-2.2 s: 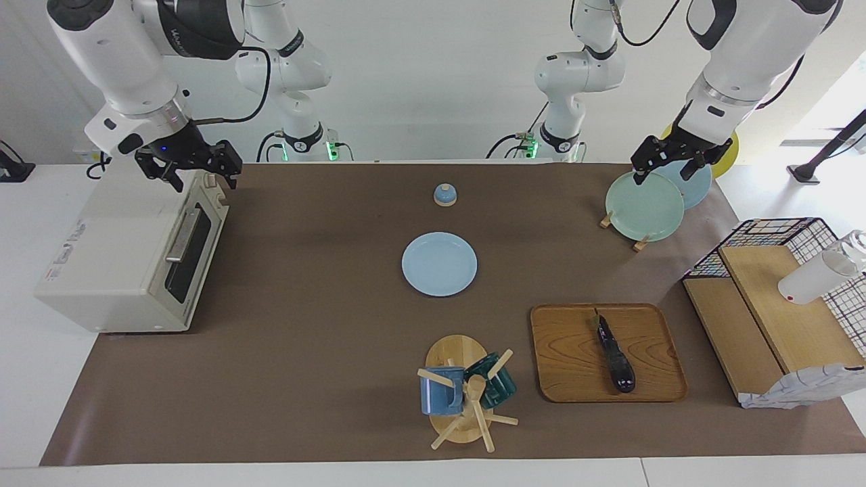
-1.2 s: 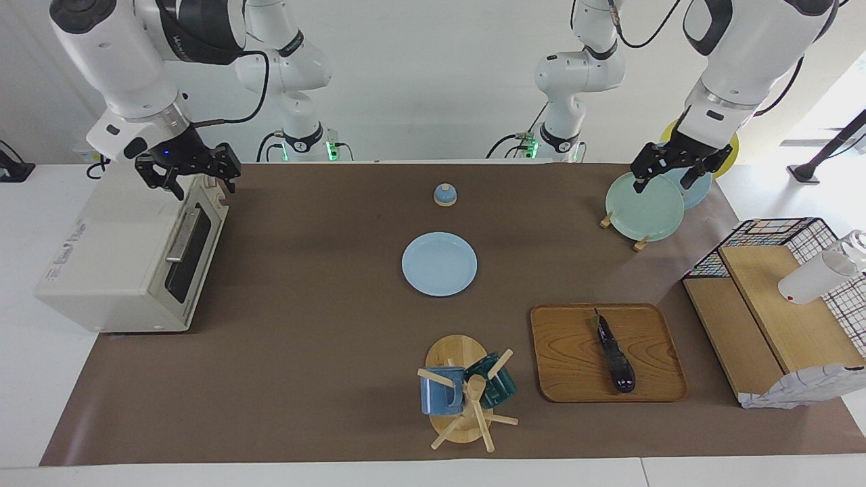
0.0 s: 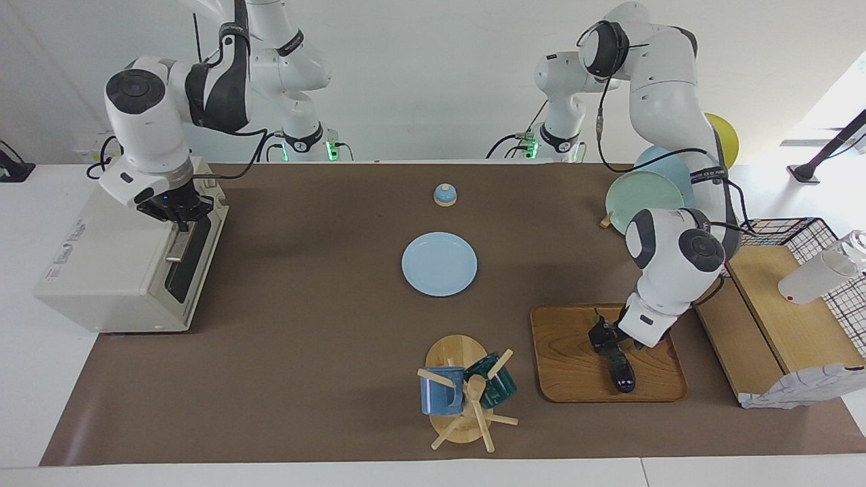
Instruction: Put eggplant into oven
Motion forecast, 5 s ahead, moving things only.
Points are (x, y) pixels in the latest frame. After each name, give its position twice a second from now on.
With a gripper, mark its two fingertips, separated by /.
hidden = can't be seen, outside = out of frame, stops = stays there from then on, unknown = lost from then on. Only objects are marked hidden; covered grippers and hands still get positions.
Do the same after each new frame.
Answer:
dark purple eggplant: (616, 356) (616, 356) (620, 342) (589, 305) (501, 259) (453, 262) (448, 266) stops
oven door with glass window: (191, 253) (191, 253) (210, 263) (227, 272) (232, 274) stops
robot's left gripper: (600, 351)/(638, 347) (595, 348)/(624, 347) (603, 346)/(617, 346) (589, 282)/(604, 281) (476, 247)/(490, 247) (440, 257)/(452, 257) (437, 261)/(451, 261) (460, 247)/(497, 245) (588, 221)/(629, 219) (608, 194)/(649, 192) (613, 194)/(656, 192)
robot's right gripper: (183, 229)/(184, 229) (186, 233)/(186, 233) (234, 250)/(235, 250) (266, 271)/(267, 271) (276, 276)/(276, 276) (297, 271)/(297, 271) (292, 270)/(314, 266) (296, 263)/(335, 253) (386, 243)/(424, 232) (459, 249)/(491, 241) (458, 259)/(483, 253)

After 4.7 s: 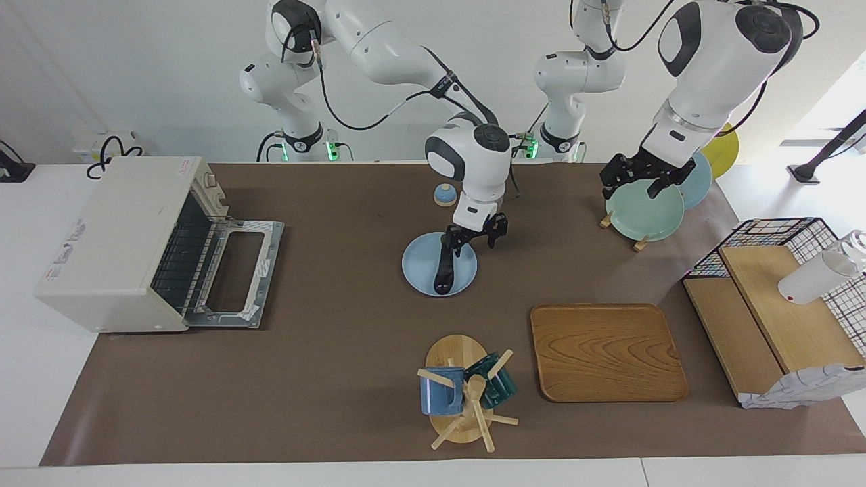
dark purple eggplant: (444, 266) (443, 266) (420, 266) (332, 266) (219, 264) (177, 268) (198, 269) stops
light blue plate: (440, 264) (438, 264) (422, 264) (340, 265) (230, 262) (190, 267) stops
robot's left gripper: (608, 196)/(650, 194) (612, 192)/(656, 190) (617, 188)/(662, 189) (625, 189)/(669, 189) stops
robot's right gripper: (458, 256)/(489, 248) (461, 259)/(478, 255) (456, 251)/(457, 251) (383, 256)/(384, 255) (262, 242)/(263, 242) (223, 255)/(225, 255) (218, 256)/(241, 250) (266, 264)/(274, 262) (286, 281)/(286, 281) (285, 279)/(285, 279) (275, 280)/(275, 280)

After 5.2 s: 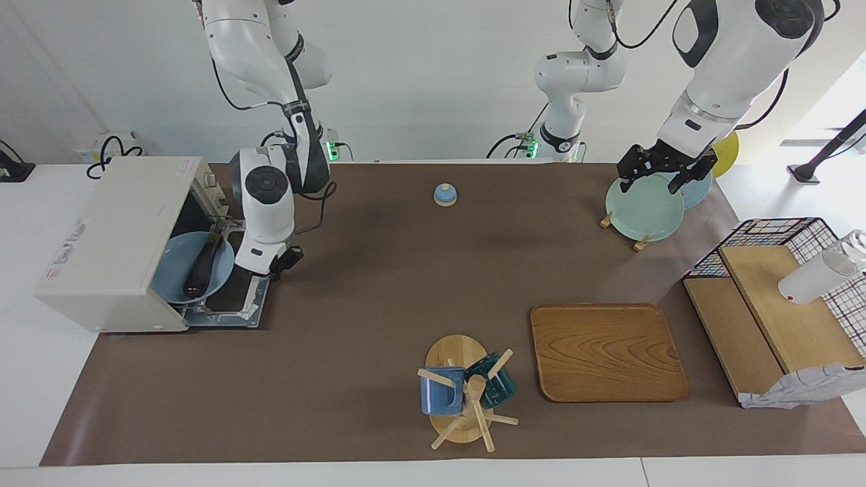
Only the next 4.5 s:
light blue plate: (193, 268) (176, 265) (158, 264) stops
oven door with glass window: (233, 275) (213, 264) (191, 253) stops
robot's right gripper: (274, 278)/(274, 278) (233, 256)/(233, 256) (188, 236)/(189, 236) (177, 205)/(210, 196) (171, 203)/(221, 193) (176, 204)/(225, 194) (173, 199)/(223, 190) (179, 197)/(229, 189) (172, 195)/(222, 188) (173, 192)/(224, 187)

